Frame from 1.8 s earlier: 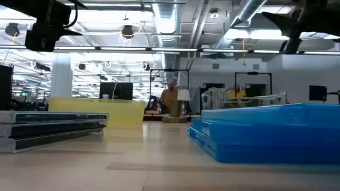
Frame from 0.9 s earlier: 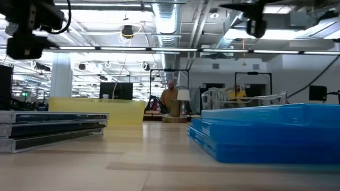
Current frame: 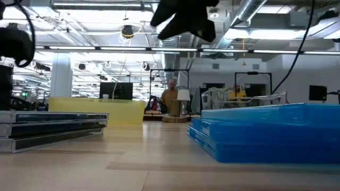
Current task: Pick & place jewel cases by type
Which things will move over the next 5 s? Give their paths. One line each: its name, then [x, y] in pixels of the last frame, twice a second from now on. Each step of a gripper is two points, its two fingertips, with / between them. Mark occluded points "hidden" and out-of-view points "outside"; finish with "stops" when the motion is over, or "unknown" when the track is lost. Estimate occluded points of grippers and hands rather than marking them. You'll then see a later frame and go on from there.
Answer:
robot's left gripper: outside outside outside outside outside outside outside outside/[2, 98] [1, 118]/[12, 92] outside/[2, 107] outside/[8, 102]
robot's right gripper: [153, 31]/[159, 42] [133, 82]/[141, 87] [112, 103]/[122, 107] [107, 99]/[118, 103] [95, 101]/[96, 101] [89, 119]/[89, 119] [84, 117]/[84, 117] [82, 110]/[82, 110] [81, 109]/[81, 109] [97, 84]/[97, 84] [104, 124]/[104, 124]

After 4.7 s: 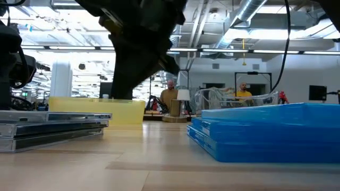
clear CD jewel case with black tray: [44, 128] [42, 128] [39, 128] [38, 128] [39, 128] [39, 128] [39, 128] [36, 127] stops
robot's right gripper: [117, 100]/[117, 100] [93, 136]/[93, 136] [89, 130]/[89, 130] [82, 112]/[82, 112] [64, 96]/[64, 96] [71, 102]/[71, 102] [86, 113]/[86, 113] [71, 105]/[71, 105] [79, 104]/[79, 104] [92, 97]/[92, 97] [86, 102]/[86, 102]

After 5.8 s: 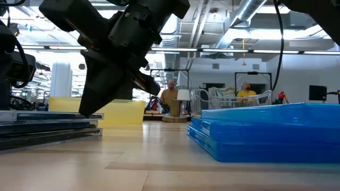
clear CD jewel case with black tray: [40, 116] [32, 116] [31, 116] [29, 113] [24, 106] [25, 99] [30, 92] [47, 64] [66, 32] [86, 2] [96, 7]
robot's left gripper: outside outside/[1, 107] outside outside outside outside [6, 79]/[6, 76] [23, 55]/[23, 52] [55, 17]/[55, 14] outside outside
robot's right gripper: [84, 114]/[84, 114] [51, 116]/[51, 116] [52, 112]/[52, 112] [53, 110]/[53, 110] [61, 61]/[61, 61] [70, 20]/[70, 21] outside outside outside outside outside

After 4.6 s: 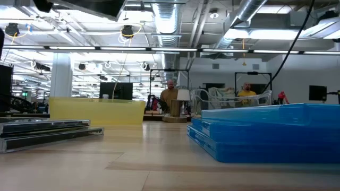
clear CD jewel case with black tray: [89, 3] [98, 8] [106, 13] [108, 18] [106, 23] [105, 45] [95, 67] [98, 82] [105, 90] [106, 101] [102, 115]
robot's left gripper: outside outside outside [97, 0]/outside [96, 11]/[97, 10] [103, 31]/[104, 31] [96, 50]/[96, 50] [101, 70]/[101, 71] [108, 74]/[107, 75] [103, 84]/[104, 87] [101, 80]/[104, 83]
robot's right gripper: outside outside outside outside [181, 4]/[181, 4] [183, 5]/[183, 5] stops

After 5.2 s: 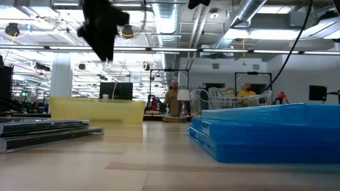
robot's left gripper: [103, 61]/[109, 60] [85, 16]/[93, 4] [51, 47]/[64, 35] [11, 83]/[27, 70] outside outside outside outside outside outside outside
robot's right gripper: [190, 8]/[190, 8] [186, 15]/[186, 15] [166, 23]/[166, 23] [128, 48]/[128, 48] [82, 87]/[82, 87] [77, 86]/[77, 86] [77, 86]/[77, 86] [69, 119]/[69, 119] [67, 125]/[67, 125] [51, 115]/[51, 115] [32, 70]/[32, 70]

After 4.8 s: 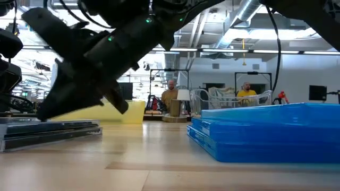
clear CD jewel case with black tray: [38, 126] [36, 126] [36, 126] [36, 126] [31, 122] [26, 114] [24, 106] hidden hidden hidden hidden
clear CD jewel case with black tray: [38, 138] [38, 138] [38, 138] [38, 138] [34, 137] [30, 135] stops
robot's left gripper: outside outside outside outside outside outside outside outside [2, 34]/[2, 33] outside outside
robot's right gripper: [39, 114]/[39, 114] [47, 41]/[47, 41] [57, 76]/[57, 76] [50, 117]/[50, 117] [41, 135]/[41, 135] [28, 120]/[28, 120] [29, 117]/[29, 117] [33, 96]/[33, 96] [58, 36]/[58, 36] [105, 2]/[105, 2] [103, 5]/[103, 5]

